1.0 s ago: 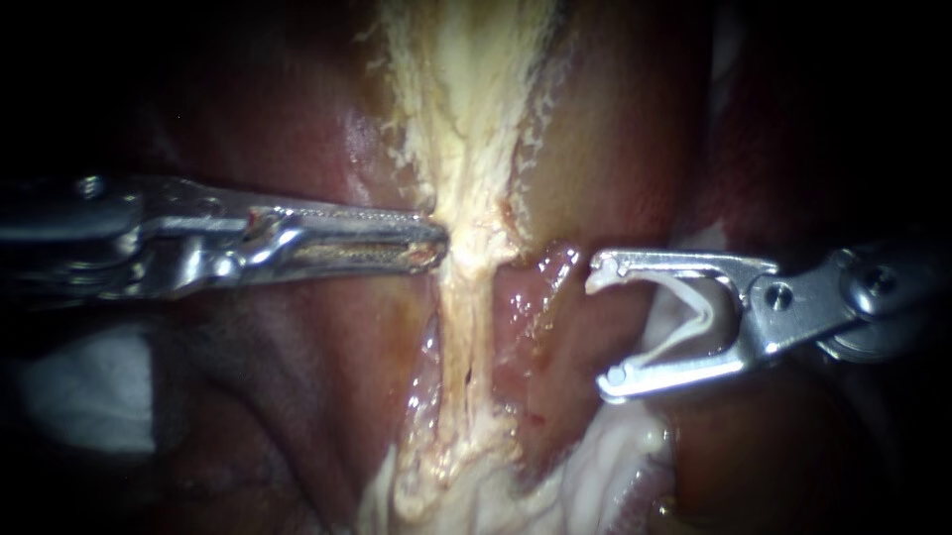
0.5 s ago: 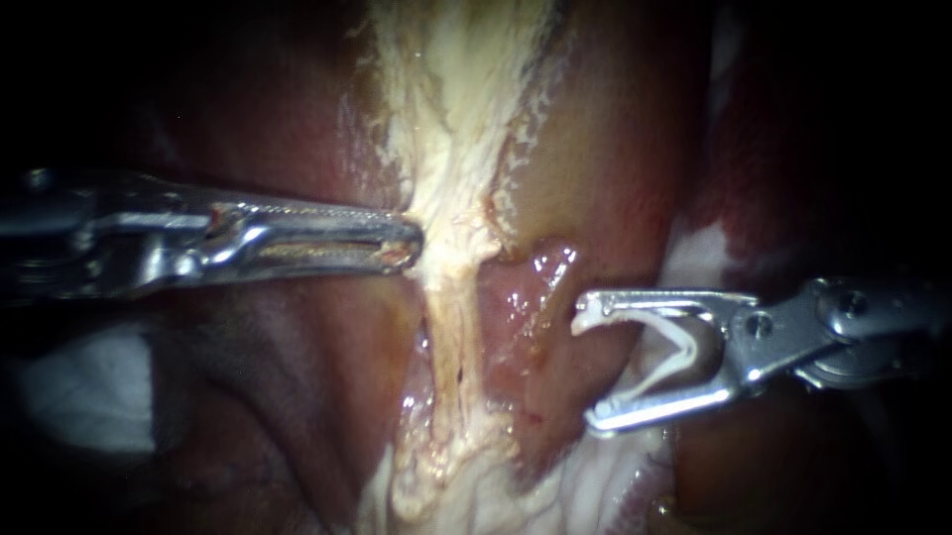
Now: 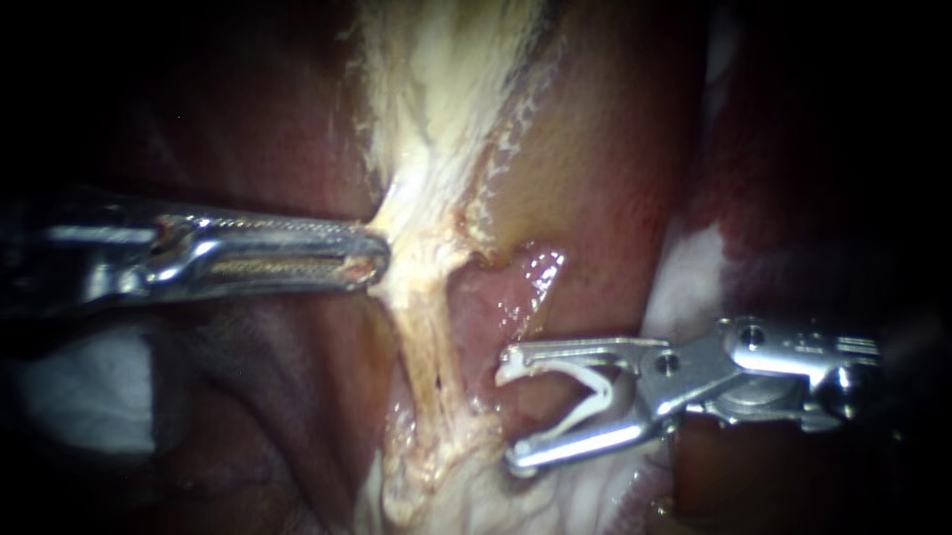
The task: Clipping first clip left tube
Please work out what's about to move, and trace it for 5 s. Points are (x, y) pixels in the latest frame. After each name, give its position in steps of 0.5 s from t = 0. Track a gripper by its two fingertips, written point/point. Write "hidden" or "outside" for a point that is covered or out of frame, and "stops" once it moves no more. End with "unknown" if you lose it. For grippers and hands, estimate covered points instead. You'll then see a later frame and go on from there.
white surgical clip: (565, 401) (520, 399) (497, 402) (500, 412) (489, 421) (474, 412) (463, 401) (453, 406) (440, 421) (421, 432) (402, 443)
left gripper: (388, 251)/(385, 270) (381, 253)/(377, 274) (374, 248)/(370, 269) (370, 239)/(366, 259) (370, 235)/(365, 256) (371, 242)/(367, 263) (373, 247)/(368, 267) (374, 246)/(370, 267) stops
right gripper: (501, 354)/(510, 464) (461, 355)/(468, 456) (441, 360)/(446, 459) (443, 369)/(446, 470) (431, 377)/(436, 478) (418, 371)/(424, 468) (412, 362)/(412, 456) (408, 366)/(400, 461) (395, 380)/(386, 475) (367, 394)/(371, 490) (339, 409)/(355, 504)

